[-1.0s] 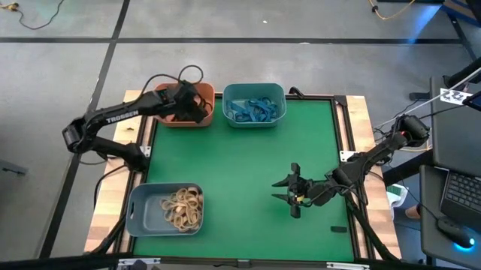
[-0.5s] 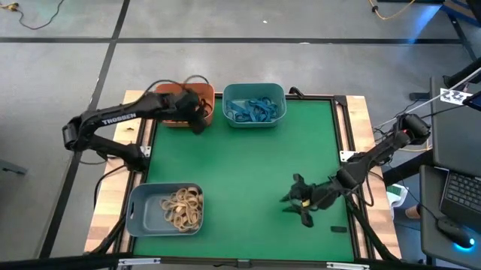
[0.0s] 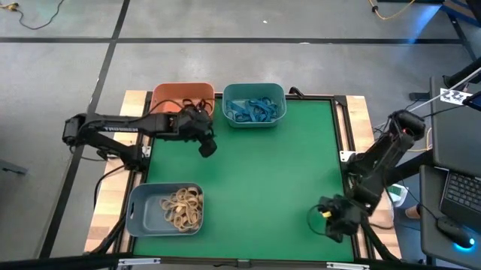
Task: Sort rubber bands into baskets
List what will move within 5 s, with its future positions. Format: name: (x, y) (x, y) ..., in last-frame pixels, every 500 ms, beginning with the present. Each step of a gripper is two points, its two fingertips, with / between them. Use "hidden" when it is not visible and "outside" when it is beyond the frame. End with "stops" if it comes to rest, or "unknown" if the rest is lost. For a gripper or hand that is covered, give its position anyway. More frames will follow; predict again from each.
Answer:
black rubber band: hidden hidden hidden (295, 208) (276, 194) (265, 189) (261, 190) (261, 191) (232, 154) (207, 113) hidden
robot's left gripper: (211, 129)/(215, 136) (214, 130)/(218, 137) (215, 130)/(219, 137) (228, 144)/(230, 153) (245, 171)/(246, 180) (260, 187)/(260, 197) (263, 186)/(263, 194) (263, 191)/(263, 192) (235, 160)/(235, 160) (197, 106)/(197, 106) (185, 106)/(190, 111)
robot's right gripper: (324, 230)/(326, 223) (339, 233)/(341, 226) (336, 231)/(337, 230) (298, 213)/(298, 212) (275, 195)/(275, 194) (264, 190)/(264, 189) (257, 193)/(258, 192) (256, 194)/(256, 193) (271, 211)/(271, 198) (273, 203)/(275, 192) (273, 204)/(275, 193)

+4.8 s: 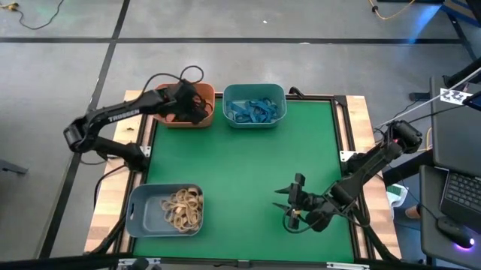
robot's left gripper: (191, 102)/(193, 105) (188, 109)/(192, 114) (186, 136)/(186, 136) (199, 132)/(199, 132) (199, 131)/(199, 131) (195, 139)/(195, 139) (189, 139)/(189, 139) stops
robot's right gripper: (273, 204)/(275, 193) (274, 199)/(276, 189) (276, 194)/(276, 191) (278, 188)/(279, 185) (285, 164)/(285, 161) (300, 158)/(300, 156) (301, 157)/(301, 155) (298, 162)/(298, 160) stops

